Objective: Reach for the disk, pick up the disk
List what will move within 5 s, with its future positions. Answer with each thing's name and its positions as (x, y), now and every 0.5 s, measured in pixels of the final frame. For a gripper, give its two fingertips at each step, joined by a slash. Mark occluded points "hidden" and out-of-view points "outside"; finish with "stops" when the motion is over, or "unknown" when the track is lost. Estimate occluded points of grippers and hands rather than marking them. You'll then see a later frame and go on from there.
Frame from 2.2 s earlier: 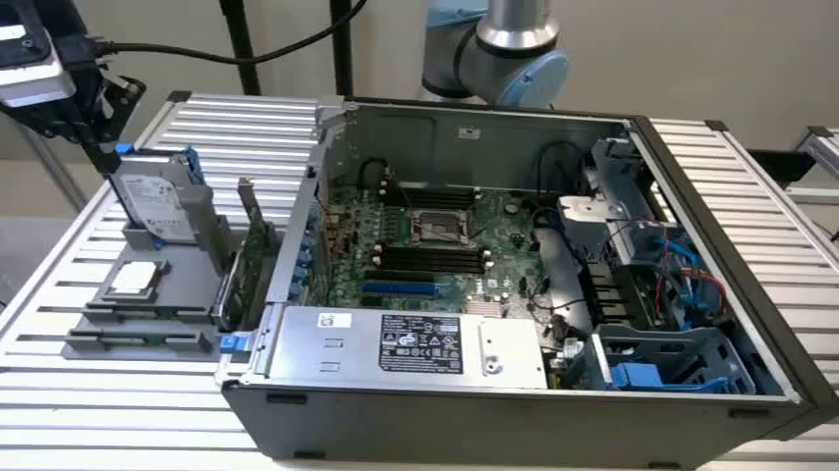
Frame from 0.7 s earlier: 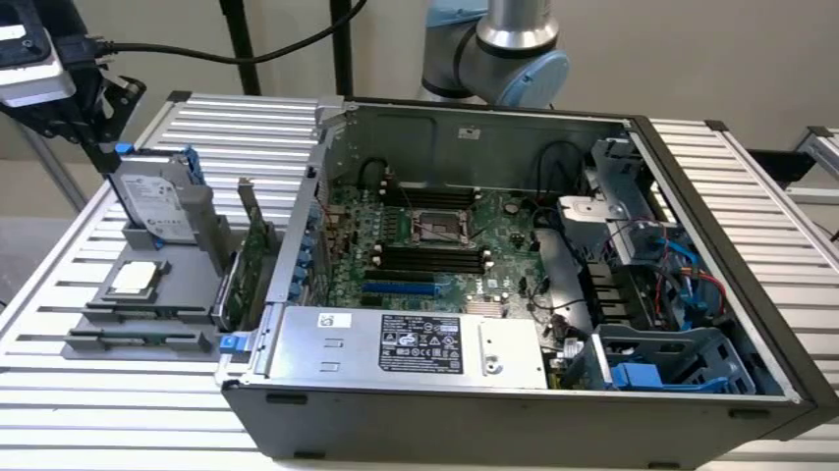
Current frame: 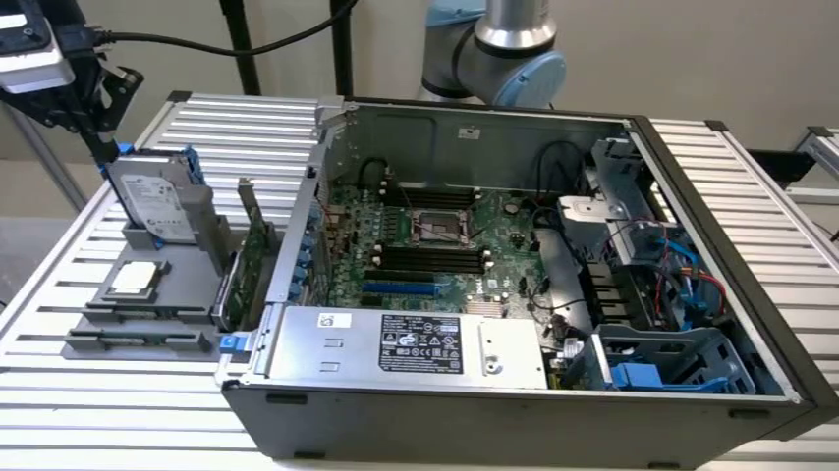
black robot gripper: (105, 164)/(111, 161) (102, 150)/(109, 148) (101, 140)/(107, 138) (100, 134)/(107, 132) stops

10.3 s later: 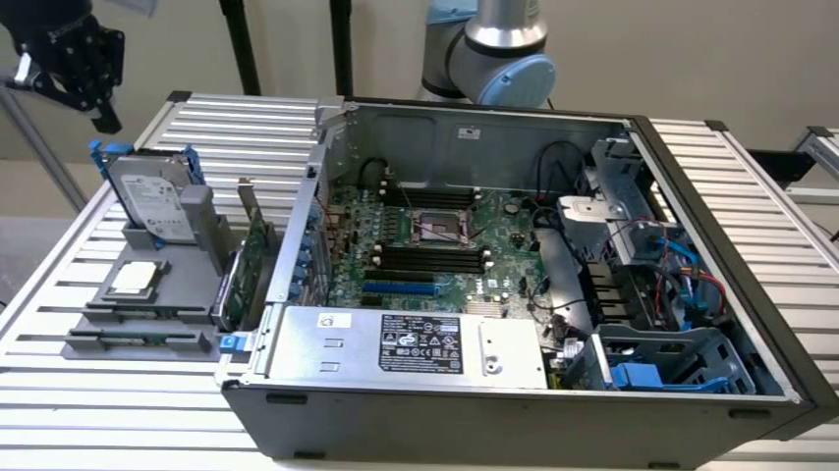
black robot gripper: (107, 132)/(114, 130) (106, 133)/(117, 127) (104, 136)/(121, 126) (103, 144)/(126, 126) (104, 150)/(128, 130) (106, 156)/(129, 135) (108, 162)/(131, 141) (110, 167)/(133, 148) (112, 173)/(133, 153) (114, 177)/(135, 157) (117, 181)/(137, 160)

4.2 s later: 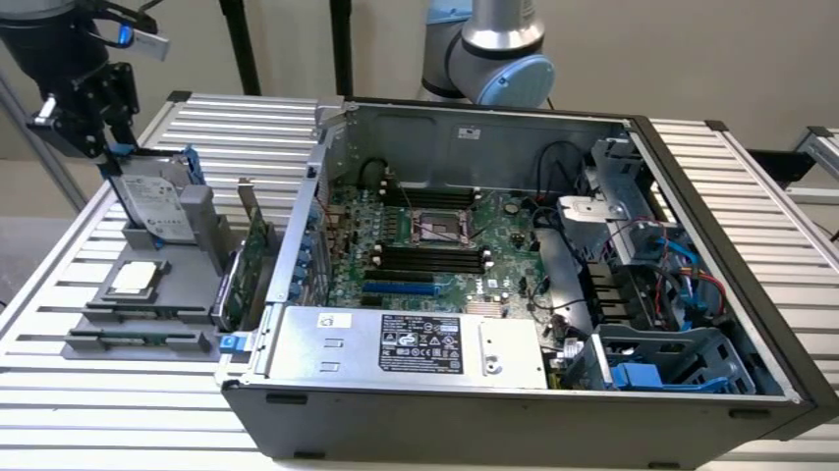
black robot gripper: (113, 175)/(134, 156) (115, 179)/(136, 159) (117, 182)/(137, 162) (118, 183)/(138, 162) (119, 182)/(136, 164) (121, 180)/(131, 169) stops

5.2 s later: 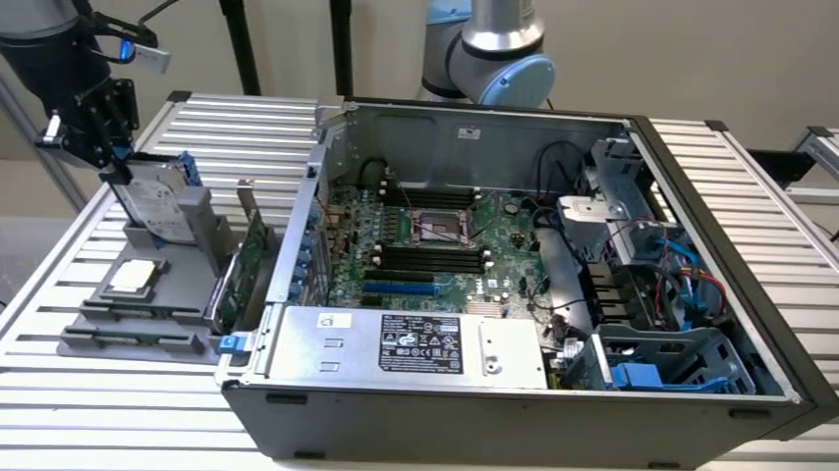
hard disk in blue caddy: (163, 200) (162, 199) (161, 198) (160, 196) (159, 195) (155, 187) (149, 177) (146, 161) (143, 146) (140, 130) (147, 113)
black robot gripper: (119, 183)/(127, 174) (118, 182)/(126, 173) (118, 181)/(125, 171) (117, 179)/(125, 170) (115, 177)/(123, 167) (111, 168)/(118, 159) (105, 157)/(113, 148) (99, 139)/(107, 130) (93, 122)/(101, 113) (86, 104)/(96, 95) (93, 85)/(102, 76)

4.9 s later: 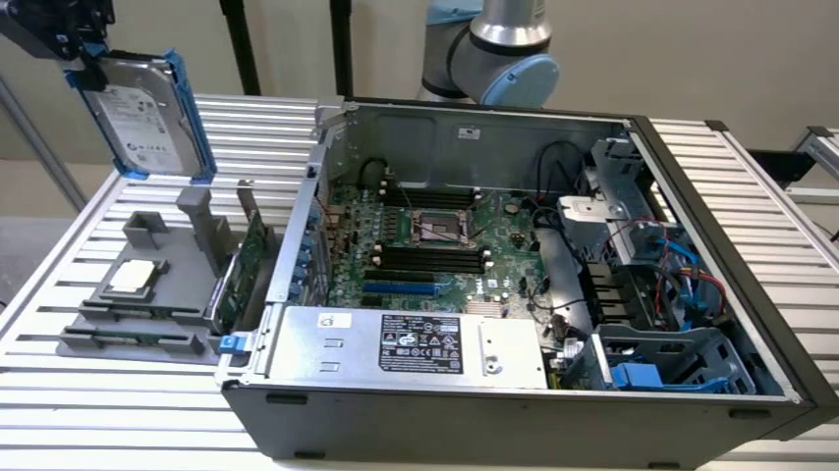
hard disk in blue caddy: (144, 116) (156, 100) (170, 87) (185, 76) (205, 74) (225, 73) (245, 71) (267, 72) (290, 75) (314, 78) (334, 85)
black robot gripper: (90, 89)/(100, 80) (102, 69)/(111, 60) (116, 54)/(124, 45) (131, 42)/(139, 33) (153, 41)/(160, 32) (174, 40)/(181, 30) (196, 38)/(201, 29) (219, 39)/(224, 29) (244, 39)/(249, 30) (269, 40)/(273, 31) (290, 47)/(294, 38)

